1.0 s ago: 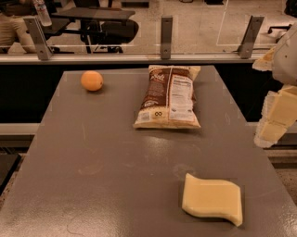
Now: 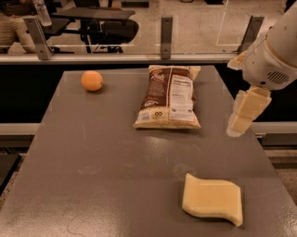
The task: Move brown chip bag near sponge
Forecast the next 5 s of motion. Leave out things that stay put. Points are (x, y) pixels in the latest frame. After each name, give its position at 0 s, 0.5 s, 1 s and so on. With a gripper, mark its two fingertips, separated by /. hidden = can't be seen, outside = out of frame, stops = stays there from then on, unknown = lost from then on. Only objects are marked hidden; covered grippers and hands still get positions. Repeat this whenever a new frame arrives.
brown chip bag: (169, 98) (169, 98) (169, 98) (169, 98) (169, 98) (169, 98) (172, 98) (177, 99) (182, 100) (192, 109) (202, 117)
robot gripper: (229, 65)/(232, 134) (211, 69)/(214, 136) (193, 73)/(197, 137) (178, 77)/(183, 139) (171, 82)/(175, 142) (168, 88)/(173, 140) (172, 92)/(175, 132) (178, 95)/(180, 120) (185, 98)/(186, 107) (195, 101)/(198, 111) (206, 103)/(210, 115)

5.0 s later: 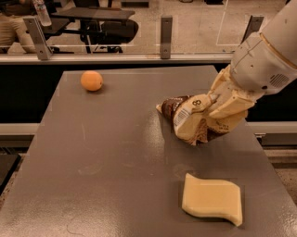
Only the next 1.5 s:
brown chip bag: (202, 117) (210, 124) (205, 135) (199, 144)
robot gripper: (206, 103)/(210, 115) (216, 107)/(221, 120) (212, 91)/(236, 137) (205, 75)/(248, 153)

